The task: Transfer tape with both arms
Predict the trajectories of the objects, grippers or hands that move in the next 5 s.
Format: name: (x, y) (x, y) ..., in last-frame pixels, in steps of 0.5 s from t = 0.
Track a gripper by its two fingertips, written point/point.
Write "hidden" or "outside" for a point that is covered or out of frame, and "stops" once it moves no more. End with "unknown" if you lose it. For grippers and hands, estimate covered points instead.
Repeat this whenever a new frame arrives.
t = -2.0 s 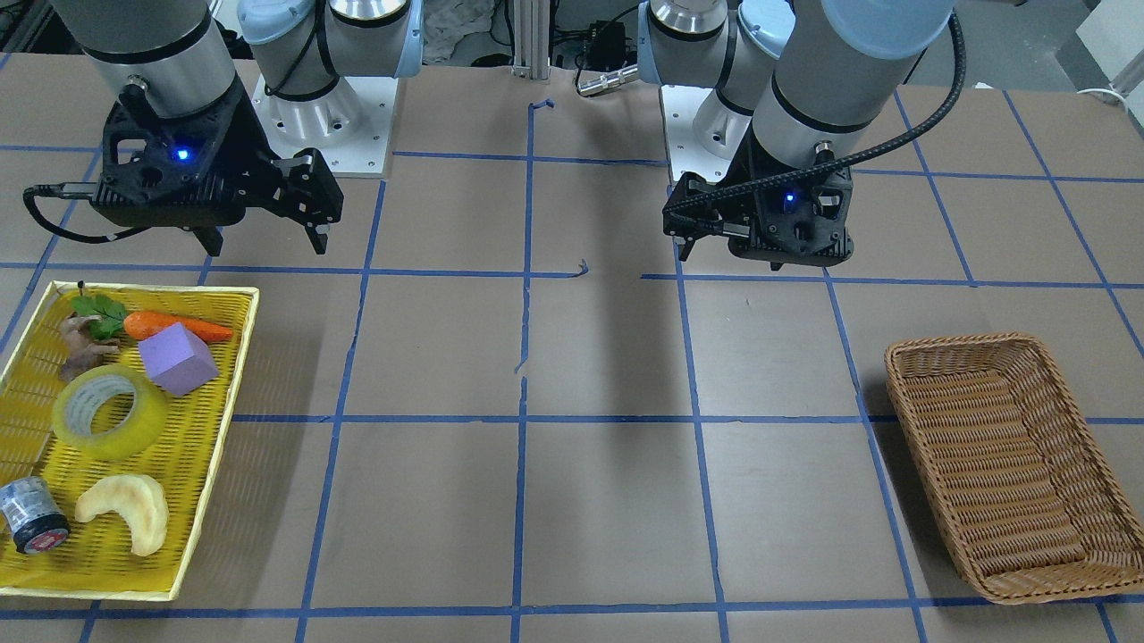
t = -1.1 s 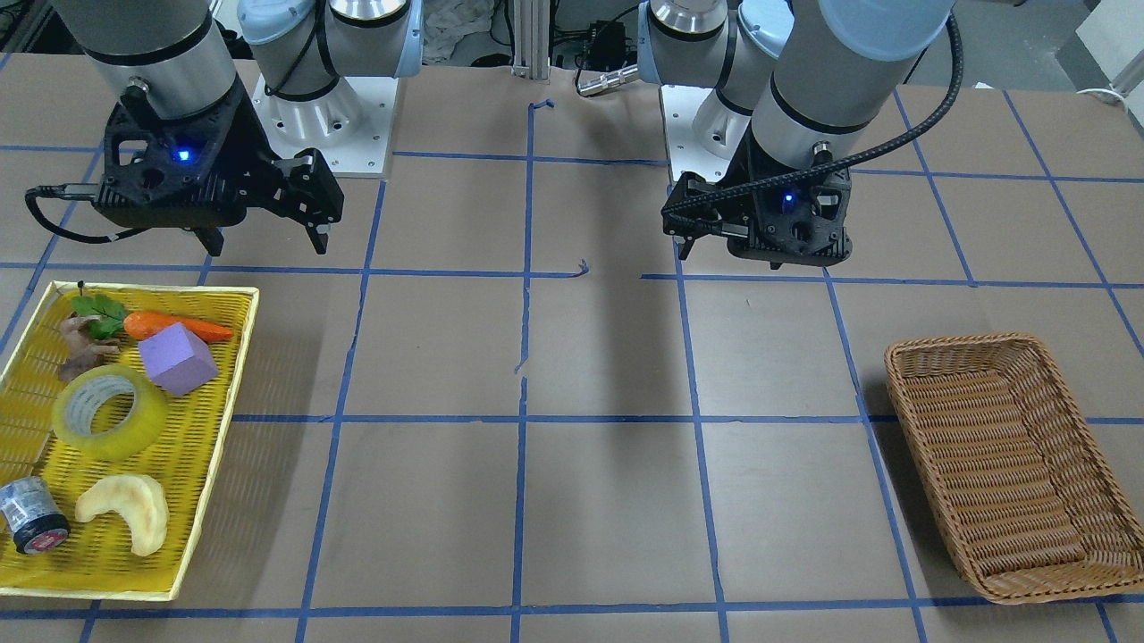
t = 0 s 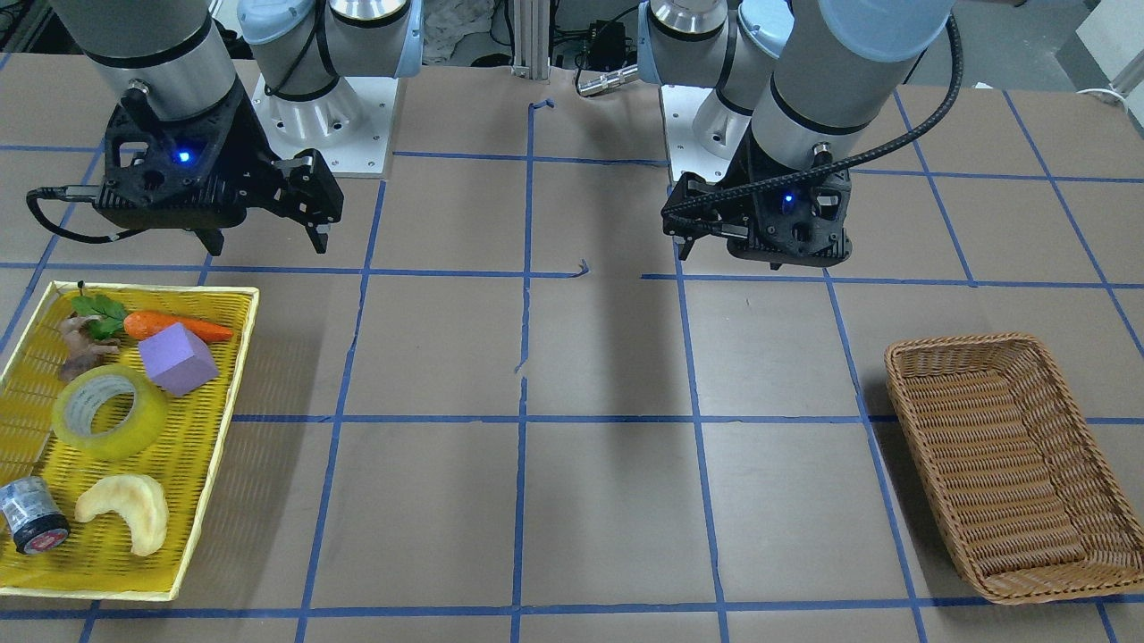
yellow tape roll: (109, 411) (109, 411) (109, 411) (109, 411) (109, 411) (109, 411) (109, 411) (109, 411) (109, 411) (114, 417) (128, 433)
robot's right gripper: (320, 246)/(225, 248) (321, 246)/(226, 249) (321, 247)/(226, 249) (319, 248)/(224, 250) (289, 250)/(192, 249) (203, 289)/(109, 284) (116, 375)/(26, 399) (80, 409)/outside (100, 408)/(31, 439) (84, 418)/(63, 427) (29, 440)/(9, 446)

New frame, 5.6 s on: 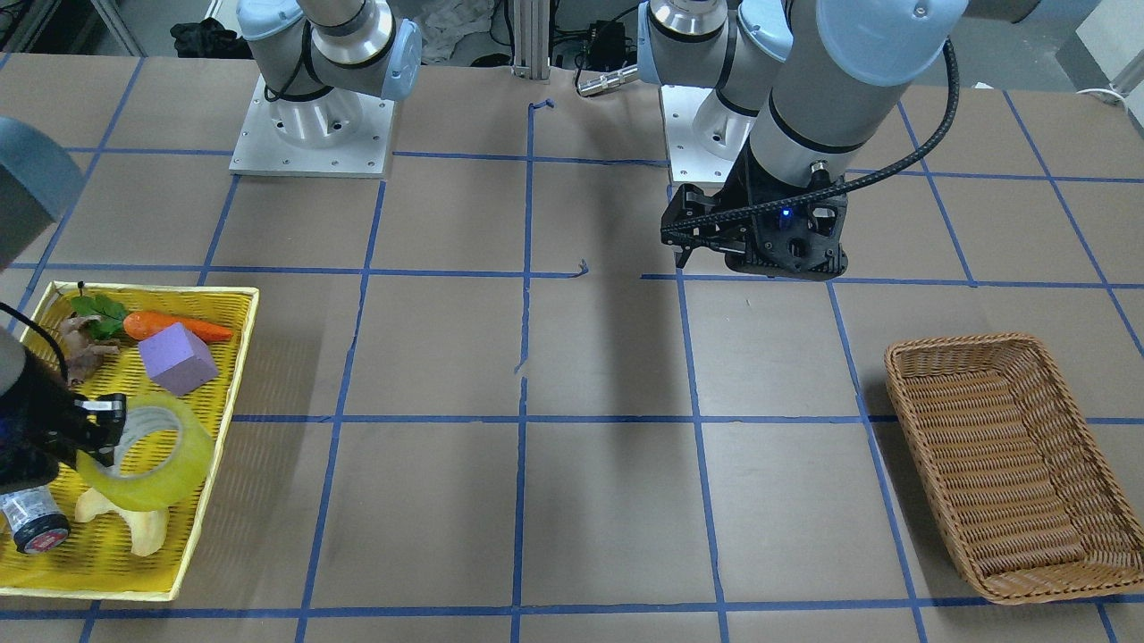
yellow tape roll: (145, 452) (314, 465) (483, 479) (529, 481) stops
robot's left gripper: (765, 270)/(682, 262) (764, 271)/(682, 262) (766, 271)/(684, 263) (766, 271)/(684, 263) (765, 272)/(683, 264) (763, 273)/(682, 264) (760, 286)/(677, 277) (696, 350)/(615, 341) (634, 423)/(558, 417) (616, 465)/(546, 460) (609, 490)/(542, 485)
robot's right gripper: (116, 459)/(94, 464) (306, 459)/(288, 461) (466, 483)/(449, 484) (512, 477)/(496, 478) (513, 478)/(480, 481) (522, 450)/(445, 458) (422, 339)/(331, 338) (353, 241)/(259, 238) (353, 230)/(259, 229) stops

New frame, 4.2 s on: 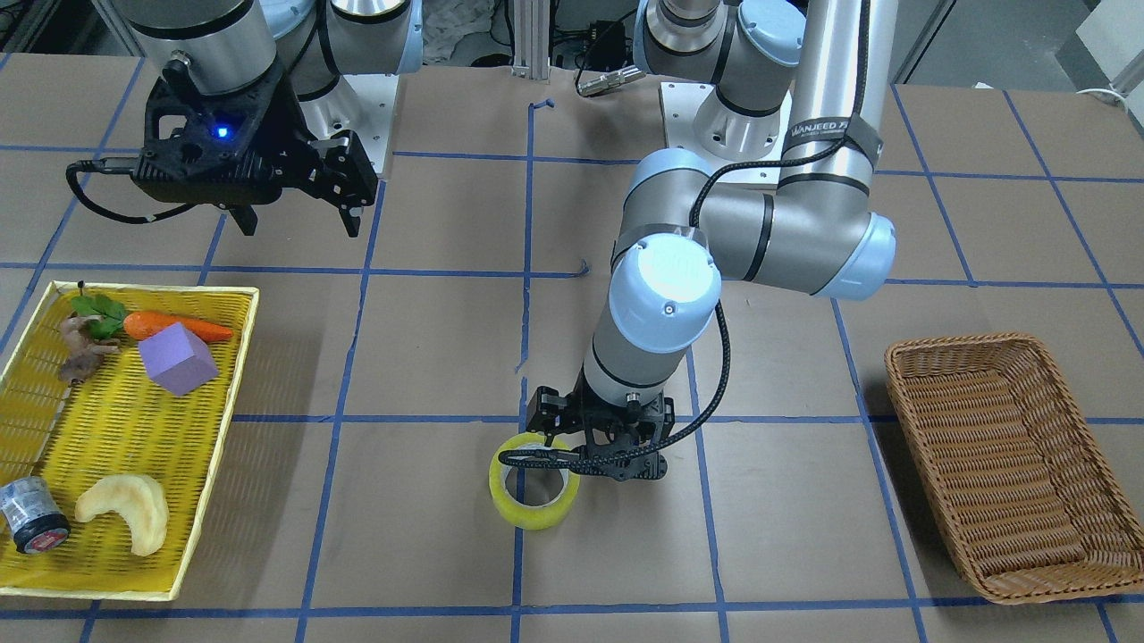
yellow tape roll: (534, 480) (534, 480) (536, 481) (560, 481) (678, 473) (908, 431) (947, 437) (982, 444) (1001, 448) stops
robot's left gripper: (624, 442)/(551, 437) (613, 476)/(544, 472) (603, 494)/(545, 487) (583, 492)/(567, 490) (719, 481)/(702, 480) (945, 436)/(928, 436) (1051, 424)/(1034, 422) (1037, 448)/(1021, 447) (1086, 447)/(1032, 447) (1025, 401)/(949, 403) (844, 330)/(766, 332)

